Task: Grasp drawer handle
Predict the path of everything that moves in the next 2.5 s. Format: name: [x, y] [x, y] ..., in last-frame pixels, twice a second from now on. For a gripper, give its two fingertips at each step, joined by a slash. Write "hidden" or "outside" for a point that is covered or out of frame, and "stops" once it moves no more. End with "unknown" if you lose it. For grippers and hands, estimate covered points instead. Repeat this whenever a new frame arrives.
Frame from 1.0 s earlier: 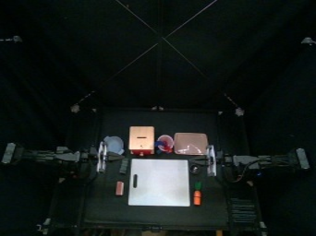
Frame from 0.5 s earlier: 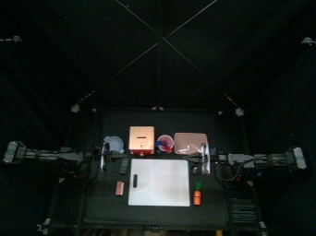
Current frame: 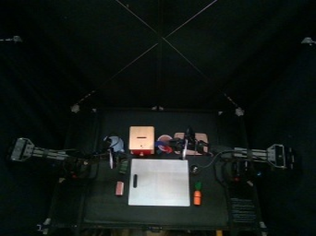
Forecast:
left gripper: [129, 157]/[129, 158] [136, 157]/[136, 158] [139, 156]/[140, 158] [141, 154]/[143, 158] [141, 152]/[144, 157] [141, 153]/[143, 156]
right gripper: [165, 143]/[165, 144] [148, 137]/[148, 138] [145, 137]/[146, 138] stops

